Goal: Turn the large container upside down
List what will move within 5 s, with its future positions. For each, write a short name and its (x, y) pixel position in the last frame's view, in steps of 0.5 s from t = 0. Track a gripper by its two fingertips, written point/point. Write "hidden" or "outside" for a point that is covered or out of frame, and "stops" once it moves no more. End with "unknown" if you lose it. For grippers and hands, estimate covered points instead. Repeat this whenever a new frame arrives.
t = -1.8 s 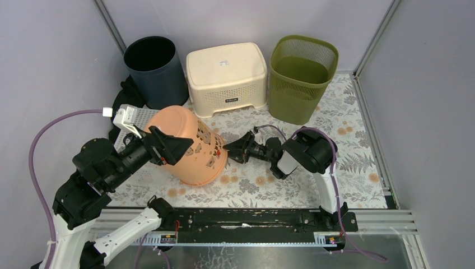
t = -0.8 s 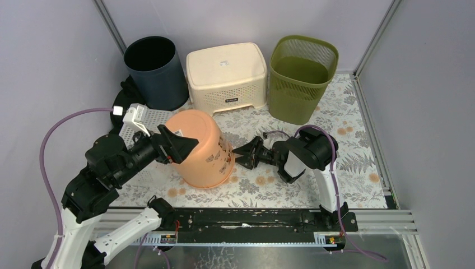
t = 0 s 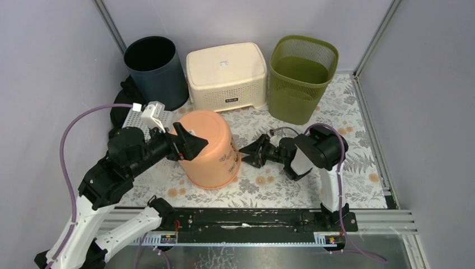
orange plastic bucket: (207, 149) (211, 149) (212, 149) (212, 149) (216, 143) (218, 138) (221, 132) (222, 129) (226, 124) stops
green mesh bin: (301, 79) (301, 79) (301, 79) (301, 79) (301, 79) (303, 78) (308, 80) (318, 93) stops
robot's left gripper: (190, 139)/(209, 140) (196, 146)/(214, 148) (195, 155)/(212, 157) (198, 163)/(215, 164) (201, 161)/(220, 161) (197, 158)/(217, 156) (203, 150)/(222, 148) (203, 146)/(223, 144) (211, 143)/(231, 141) (210, 141)/(228, 140) (192, 142)/(213, 138)
robot's right gripper: (239, 150)/(241, 158) (247, 151)/(254, 159) (253, 99)/(266, 101) (268, 72)/(285, 72) (274, 74)/(291, 71) (276, 78)/(293, 75) (282, 78)/(290, 77) (289, 85)/(293, 84) (298, 100)/(303, 99) (292, 104)/(306, 103) (293, 91)/(309, 90)

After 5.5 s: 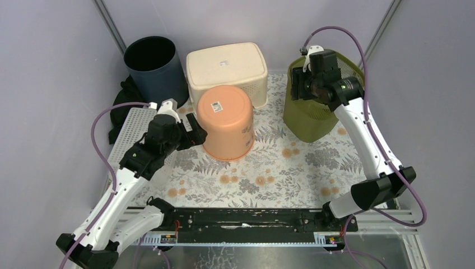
orange plastic bucket: (226, 122) (226, 122) (231, 120) (247, 116) (270, 110) (292, 99) (304, 88) stops
green mesh bin: (320, 95) (328, 99) (337, 109) (339, 124) (336, 132) (335, 133) (337, 130) (334, 129) (312, 127) (293, 125) (278, 125)
robot's left gripper: (185, 137)/(206, 132) (188, 138)/(208, 133) (194, 139)/(214, 134) (211, 138)/(229, 133) (234, 132)/(252, 129) (257, 124)/(275, 123) (266, 103)/(283, 102) (248, 102)/(266, 99) (233, 105)/(252, 102) (227, 109)/(246, 105) (220, 105)/(240, 100)
robot's right gripper: (291, 93)/(307, 91) (299, 97)/(303, 97) (305, 101)/(307, 100) (319, 111)/(321, 111) (319, 121)/(321, 121) (315, 127)/(316, 127) (308, 124)/(309, 124) (300, 126)/(302, 126) (280, 127)/(281, 127) (257, 127)/(261, 127) (242, 129)/(245, 128)

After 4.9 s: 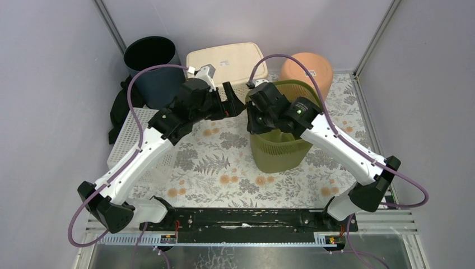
green mesh bin: (283, 126) (264, 124) (260, 124) (260, 124) (260, 124) (259, 124) (254, 125) (246, 126) (240, 127) (239, 127) (244, 127)
robot's left gripper: (223, 109)/(243, 105) (202, 93)/(222, 87) (208, 91)/(228, 86) (235, 97)/(253, 92) (254, 100)/(274, 97) (263, 102)/(284, 99) (264, 101)/(286, 98) (258, 106)/(282, 105) (264, 112)/(288, 116) (263, 120)/(281, 123) (269, 126)/(269, 126)
robot's right gripper: (247, 129)/(251, 128) (225, 129)/(231, 128) (222, 122)/(239, 119) (305, 91)/(326, 95) (314, 111)/(327, 116) (295, 129)/(304, 132) (283, 137)/(292, 139) (270, 154)/(280, 154) (285, 152)/(294, 152) stops

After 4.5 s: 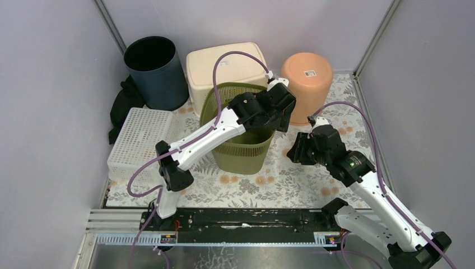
green mesh bin: (239, 127) (244, 127) (249, 127) (254, 126) (275, 138) (286, 146) (292, 148) (294, 149) (297, 148) (312, 145) (331, 137)
robot's left gripper: (263, 120)/(281, 123) (269, 126)/(269, 126) (267, 119)/(267, 120) (260, 111)/(260, 111) (265, 121)/(265, 121) (269, 129)/(270, 127) (268, 140)/(271, 138) (269, 143)/(270, 143) (274, 139)/(274, 139) (282, 133)/(281, 133) (296, 122)/(296, 122)
robot's right gripper: (287, 153)/(295, 154) (287, 153)/(295, 154) (290, 146)/(298, 147) (301, 133)/(310, 133) (309, 129)/(318, 129) (306, 131)/(316, 132) (303, 134)/(313, 134) (302, 134)/(311, 135) (304, 129)/(313, 129) (307, 123)/(316, 123) (308, 116)/(319, 116)

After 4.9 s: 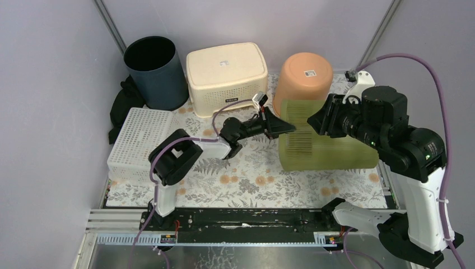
green mesh bin: (327, 137) (353, 139) (371, 138) (369, 139) (366, 141) (357, 142) (347, 143) (346, 140) (339, 140) (340, 140) (349, 140)
robot's left gripper: (294, 124)/(293, 123) (317, 123)/(317, 123) (333, 124)/(333, 124) (328, 131)/(326, 129) (324, 139)/(320, 133) (313, 145)/(311, 138) (300, 151)/(299, 145) (294, 152)/(295, 146) (292, 154)/(298, 148) (286, 156)/(296, 151) (273, 158)/(284, 154)
robot's right gripper: (308, 118)/(318, 118) (313, 110)/(324, 109) (312, 112)/(324, 111) (311, 118)/(322, 117) (309, 121)/(321, 120) (309, 121)/(320, 120) (303, 125)/(314, 124) (297, 131)/(308, 130) (291, 140)/(302, 139) (290, 143)/(302, 142) (298, 145)/(312, 145)

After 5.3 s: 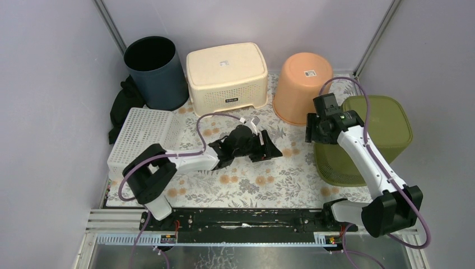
orange plastic bucket: (303, 88) (303, 88) (304, 87) (306, 84) (317, 72) stops
robot's left gripper: (271, 157)/(281, 153) (262, 153)/(273, 151) (247, 153)/(263, 151) (242, 154)/(258, 152) (237, 152)/(254, 149) (232, 147)/(249, 142) (237, 130)/(254, 123) (236, 118)/(251, 110) (235, 110)/(248, 101) (213, 83)/(226, 71) (169, 85)/(177, 65)
robot's right gripper: (309, 141)/(324, 142) (313, 138)/(329, 141) (279, 132)/(298, 134) (274, 120)/(293, 123) (290, 104)/(306, 112) (280, 105)/(297, 112) (277, 109)/(295, 116) (273, 114)/(291, 120) (271, 114)/(289, 120) (267, 119)/(285, 124) (267, 125)/(285, 130)

